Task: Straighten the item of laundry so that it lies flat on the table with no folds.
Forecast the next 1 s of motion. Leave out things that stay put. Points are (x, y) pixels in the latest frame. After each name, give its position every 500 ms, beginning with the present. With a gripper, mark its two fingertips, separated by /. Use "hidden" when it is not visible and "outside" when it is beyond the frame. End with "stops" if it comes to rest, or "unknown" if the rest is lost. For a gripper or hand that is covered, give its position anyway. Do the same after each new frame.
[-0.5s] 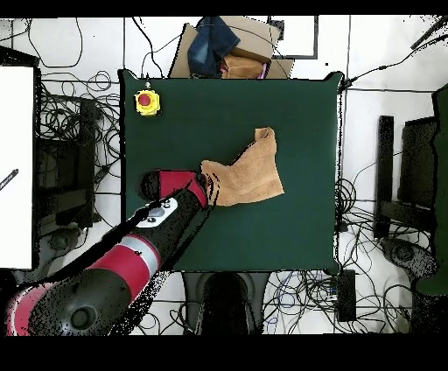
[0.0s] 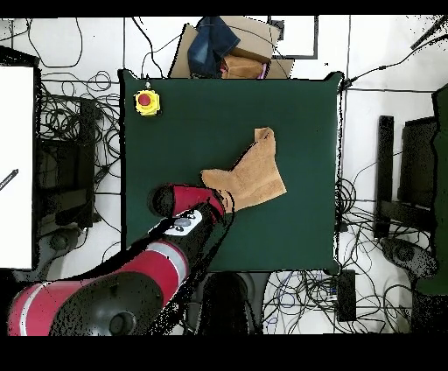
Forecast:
gripper: (210, 195)/(210, 195) (193, 210)/(204, 212) (183, 221)/(194, 222)

